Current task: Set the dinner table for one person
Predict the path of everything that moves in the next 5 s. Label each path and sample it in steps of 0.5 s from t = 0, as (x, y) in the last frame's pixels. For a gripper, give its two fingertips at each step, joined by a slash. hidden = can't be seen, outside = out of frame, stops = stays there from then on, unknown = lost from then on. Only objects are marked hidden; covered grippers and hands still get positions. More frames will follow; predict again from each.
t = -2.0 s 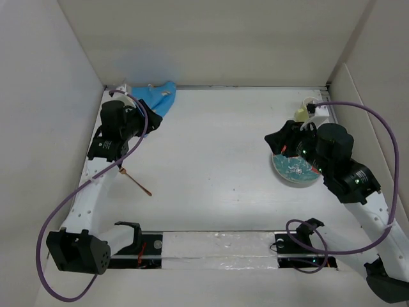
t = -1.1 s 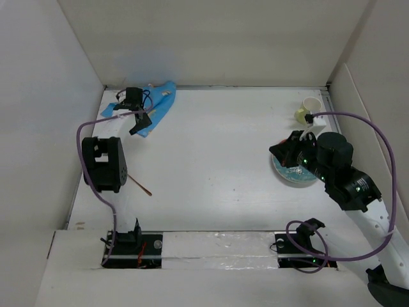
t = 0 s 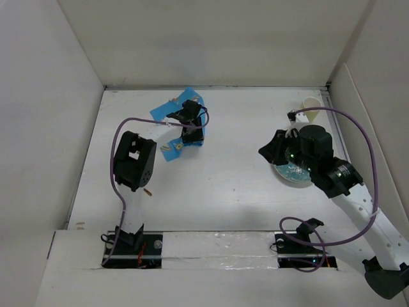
blue patterned placemat: (181, 124) (181, 124) (182, 125) (185, 127) (187, 135) (189, 150) (189, 152) (190, 132) (198, 112) (199, 154) (199, 157)
robot's left gripper: (192, 141)/(200, 140) (180, 142)/(182, 141) (175, 156)/(183, 155) (180, 146)/(182, 146) (192, 63)/(194, 62) (143, 121)/(144, 120) (145, 118)/(146, 117) (144, 102)/(145, 101) (131, 88)/(131, 88) (130, 142)/(132, 134) (131, 153)/(141, 148)
robot's right gripper: (259, 149)/(261, 149) (258, 150)/(258, 150) (257, 154)/(259, 154) (258, 157)/(260, 157) (247, 151)/(260, 151) (238, 155)/(253, 156) (227, 177)/(238, 179) (227, 144)/(227, 144) (257, 103)/(257, 103) (253, 168)/(265, 170) (254, 179)/(265, 181)

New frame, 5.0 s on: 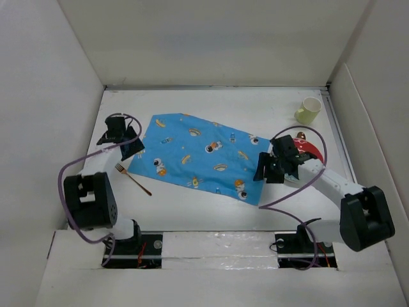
blue patterned placemat: (199, 157) (195, 145) (197, 140) (198, 136) stops
robot's left gripper: (131, 154)/(141, 148) (141, 151)/(151, 147) (140, 137)/(144, 135) (131, 162)/(140, 156) (129, 167)/(137, 161) (130, 165)/(135, 161) (132, 162)/(133, 161) (129, 166)/(136, 161) (132, 167)/(136, 164) (135, 164)/(136, 163) (129, 161)/(137, 156)
robot's right gripper: (254, 179)/(265, 181) (245, 142)/(248, 143) (260, 139)/(260, 139) (255, 154)/(263, 157) (256, 160)/(264, 163) (256, 161)/(264, 165) (256, 160)/(264, 163) (258, 158)/(264, 161) (261, 160)/(261, 160) stops

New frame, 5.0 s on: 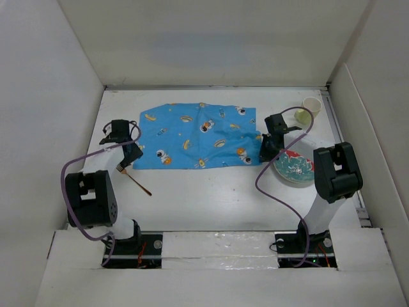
blue patterned placemat: (198, 136) (198, 136) (199, 134) (204, 119) (202, 113) (200, 91) (201, 130) (203, 139) (203, 143) stops
robot's left gripper: (130, 163)/(138, 157) (133, 166)/(137, 164) (134, 157)/(135, 156) (108, 79)/(110, 78) (132, 79)/(133, 77) (124, 77)/(125, 76) (140, 151)/(141, 150) (136, 162)/(137, 161) (137, 168)/(141, 165) (146, 137)/(150, 135) (177, 157)/(185, 156)
robot's right gripper: (261, 161)/(261, 161) (260, 161)/(260, 161) (262, 152)/(262, 152) (289, 82)/(289, 82) (272, 76)/(272, 76) (276, 76)/(276, 76) (262, 150)/(262, 150) (265, 166)/(265, 166) (267, 171)/(267, 171) (290, 146)/(290, 146) (305, 174)/(310, 187)

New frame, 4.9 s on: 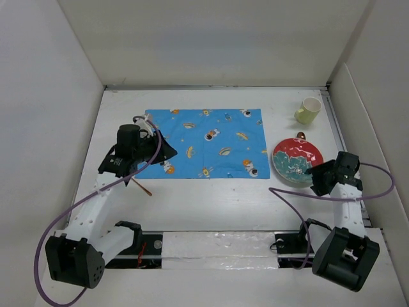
red and teal plate: (298, 160) (298, 160) (297, 157) (308, 145) (234, 125) (205, 128) (198, 136) (199, 142) stops
robot's left gripper: (170, 153)/(177, 152) (182, 162)/(189, 161) (183, 159)/(190, 159) (184, 146)/(191, 146) (171, 126)/(180, 124) (151, 139)/(161, 137) (152, 141)/(162, 139) (154, 139)/(164, 138) (163, 137)/(164, 137) (165, 140)/(172, 139) (165, 140)/(172, 139)
robot's right gripper: (306, 173)/(311, 185) (301, 176)/(303, 187) (302, 176)/(302, 178) (318, 156)/(318, 156) (257, 128)/(257, 128) (218, 129)/(218, 129) (214, 139)/(215, 139) (214, 144)/(222, 151) (294, 106)/(295, 107) (320, 105)/(327, 114) (316, 116)/(316, 116)

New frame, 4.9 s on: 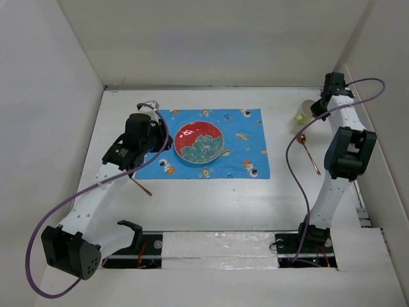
pale green mug: (306, 112) (274, 97) (257, 106) (253, 110) stops
copper spoon: (309, 152) (309, 152) (309, 152) (309, 152) (309, 152) (309, 152) (309, 152) (304, 154) (295, 152) (268, 132) (237, 140)
robot's left gripper: (165, 140)/(172, 139) (165, 140)/(172, 139) (166, 140)/(173, 139) (166, 140)/(173, 140) (167, 141)/(173, 140) (172, 141)/(174, 141) (173, 142)/(176, 142) (173, 143)/(175, 143) (174, 144)/(176, 144) (168, 144)/(171, 143) (146, 160)/(154, 153)
robot's right gripper: (317, 117)/(317, 117) (293, 101)/(293, 101) (263, 105)/(263, 105) (263, 110)/(264, 111) (269, 105)/(269, 105) (305, 136)/(312, 142) (304, 148)/(313, 154) (306, 150)/(307, 151) (301, 155)/(301, 155) (275, 129)/(275, 129) (231, 138)/(231, 138)

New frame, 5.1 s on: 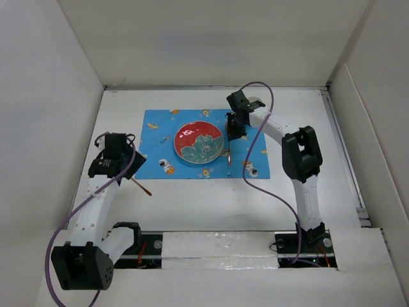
copper fork: (132, 178) (132, 178) (132, 178) (132, 178) (132, 179) (131, 177) (134, 162) (158, 135) (160, 139) (164, 143) (164, 144)
robot's left gripper: (137, 169)/(144, 161) (136, 183)/(143, 174) (130, 191)/(136, 181) (126, 184)/(131, 176) (126, 184)/(130, 177) (128, 179)/(130, 176) (127, 159)/(129, 157) (157, 131)/(159, 131) (160, 131)/(162, 131) (164, 134)/(166, 134) (164, 138)/(166, 138)
robot's right gripper: (230, 139)/(230, 139) (233, 140)/(236, 140) (222, 132)/(230, 133) (218, 140)/(226, 140) (212, 152)/(220, 151) (208, 152)/(216, 151) (238, 133)/(246, 134) (248, 147)/(254, 147) (256, 153)/(264, 154) (259, 155)/(267, 156) (263, 154)/(272, 156)

